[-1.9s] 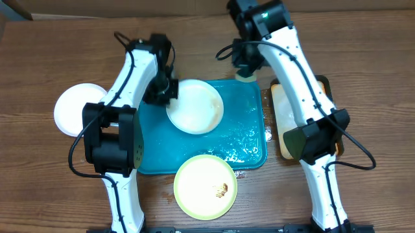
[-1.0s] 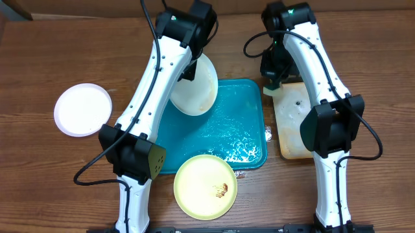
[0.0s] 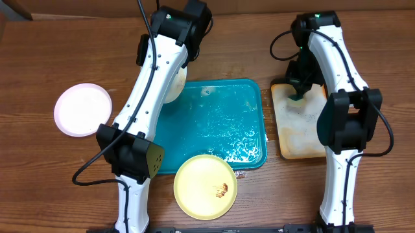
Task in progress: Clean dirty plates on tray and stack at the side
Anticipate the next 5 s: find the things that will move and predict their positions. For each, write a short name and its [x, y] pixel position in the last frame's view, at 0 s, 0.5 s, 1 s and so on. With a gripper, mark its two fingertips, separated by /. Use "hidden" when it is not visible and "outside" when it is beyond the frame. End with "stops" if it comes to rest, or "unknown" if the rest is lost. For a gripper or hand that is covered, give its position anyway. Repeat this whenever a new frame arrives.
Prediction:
white plate: [167, 73] [145, 81] [180, 80] [178, 79] [179, 81] [188, 89] [143, 59] [108, 90] [80, 115] [81, 113] [81, 111]
robot's left gripper: [141, 61]/[141, 61] [127, 69]/[127, 69] [164, 70]/[164, 70] [162, 66]/[162, 66] [162, 67]/[162, 67] [166, 83]/[166, 83] [109, 73]/[109, 73] [79, 115]/[79, 115] [63, 139]/[64, 139] [64, 140]/[64, 140] [59, 136]/[59, 136]

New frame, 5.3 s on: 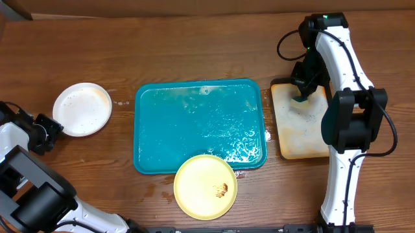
white plate: [82, 109] [93, 100] stops
pale pink plate: [83, 110] [91, 102] stops
yellow plate: [206, 187] [206, 187] [206, 187] [206, 188] [206, 190] [207, 194] [207, 194] [207, 194] [207, 194] [213, 190] [212, 160]
robot's left gripper: [53, 138]/[59, 128] [85, 121]/[95, 110] [136, 113]/[149, 110] [175, 136]/[189, 139] [184, 156]/[195, 160] [191, 133]/[199, 135] [194, 142]/[202, 146] [189, 162]/[201, 169] [185, 169]/[194, 173] [190, 172]/[190, 172] [193, 158]/[193, 158]

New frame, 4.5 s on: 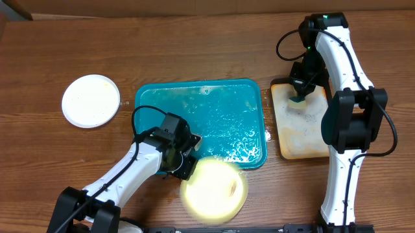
yellow plate: [213, 190] [212, 160] [210, 135] [204, 132] [198, 129] [196, 128] [198, 127] [203, 129] [207, 130] stops
yellow-green sponge: [297, 101] [296, 101] [289, 102] [257, 109] [224, 116] [215, 125] [208, 124] [206, 125] [213, 125] [215, 125] [218, 125]
robot's left gripper: [190, 172]/[190, 172] [193, 158]/[193, 158] [174, 140]/[174, 140] [173, 139]/[173, 139] [166, 132]/[166, 132] [168, 134]/[168, 134] [170, 135]/[170, 135] [173, 134]/[174, 134] [178, 134]/[178, 134] [176, 134]/[179, 133] [172, 127]/[186, 124]
robot's right gripper: [302, 97]/[302, 97] [302, 97]/[302, 97] [295, 96]/[295, 96] [244, 95]/[244, 95] [206, 118]/[206, 118] [216, 123]/[216, 123] [209, 118]/[209, 118] [202, 122]/[203, 122] [227, 117]/[227, 117] [238, 112]/[238, 112] [222, 120]/[222, 120]

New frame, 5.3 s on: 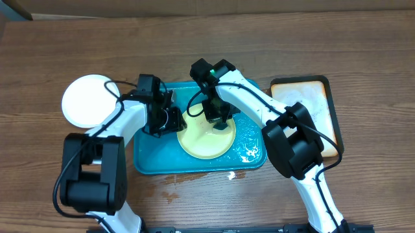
yellow plate: [206, 131] [209, 129] [213, 127] [213, 124] [213, 123] [208, 123] [202, 125] [196, 127] [195, 128] [195, 129] [199, 131]
yellow-green sponge: [220, 125] [220, 124] [220, 123] [209, 109] [204, 124] [200, 129] [207, 122] [206, 116] [187, 113] [191, 126] [191, 124]
robot's left gripper: [178, 128]/[184, 126] [184, 128]/[185, 128] [185, 129]/[185, 129] [185, 129]/[185, 129] [185, 129]/[185, 129] [177, 135]/[177, 135] [169, 139]/[169, 138] [166, 140]/[166, 139] [166, 139]/[166, 139] [167, 138]/[167, 138] [170, 137]/[170, 137]
robot's right gripper: [222, 121]/[222, 120] [222, 120]/[222, 120] [220, 117]/[220, 117] [211, 103]/[211, 103] [203, 125]/[203, 125] [202, 124]/[202, 124] [216, 112]/[216, 112] [203, 107]/[203, 107] [189, 115]/[189, 115] [189, 124]/[189, 124] [195, 120]/[195, 120]

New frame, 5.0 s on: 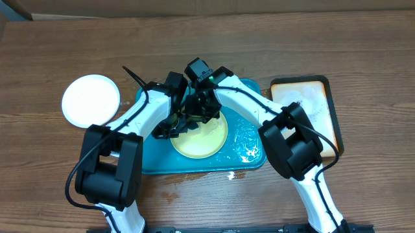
yellow plate: [199, 131] [206, 131] [209, 131] [208, 129] [197, 124] [195, 118] [195, 118] [199, 119] [207, 122] [212, 121] [215, 120]
yellow-green sponge: [191, 124] [214, 119] [225, 124] [224, 124] [212, 120] [192, 114] [193, 114] [194, 122] [196, 114] [213, 109] [226, 110]
robot's left gripper: [170, 137]/[170, 137] [176, 135]/[176, 135] [179, 135]/[179, 135] [179, 131]/[179, 131] [166, 129]/[166, 129] [165, 128]/[165, 128] [166, 128]/[166, 128] [171, 127]/[171, 127] [179, 129]/[179, 129] [183, 127]/[183, 127] [185, 125]/[186, 125]
robot's right gripper: [195, 120]/[195, 120] [221, 116]/[221, 116] [233, 120]/[233, 120] [233, 121]/[233, 121] [216, 118]/[216, 118] [192, 108]/[192, 108] [199, 101]/[199, 101] [193, 117]/[193, 117] [197, 110]/[197, 110] [217, 106]/[217, 106] [233, 108]/[233, 108]

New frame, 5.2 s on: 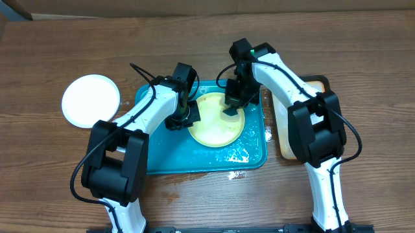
yellow plate: [216, 120] [204, 115] [185, 96] [173, 96] [174, 79] [178, 72] [180, 64] [180, 65] [178, 69] [174, 77] [182, 97]
yellow-green sponge: [231, 111] [259, 74] [283, 88] [290, 103] [303, 116] [306, 125] [306, 128] stops
robot's left gripper: [185, 125]/[185, 125] [174, 118]/[174, 118] [156, 90]/[156, 90] [152, 85]/[152, 85] [159, 75]/[159, 75] [165, 65]/[165, 65] [169, 55]/[169, 55] [170, 54]/[170, 54] [168, 55]/[168, 55] [163, 69]/[163, 69] [154, 90]/[155, 90]
robot's right gripper: [234, 106]/[234, 107] [274, 68]/[274, 68] [289, 80]/[289, 80] [293, 101]/[293, 101] [310, 112]/[310, 112] [312, 120]/[312, 120] [312, 123]/[312, 123] stops

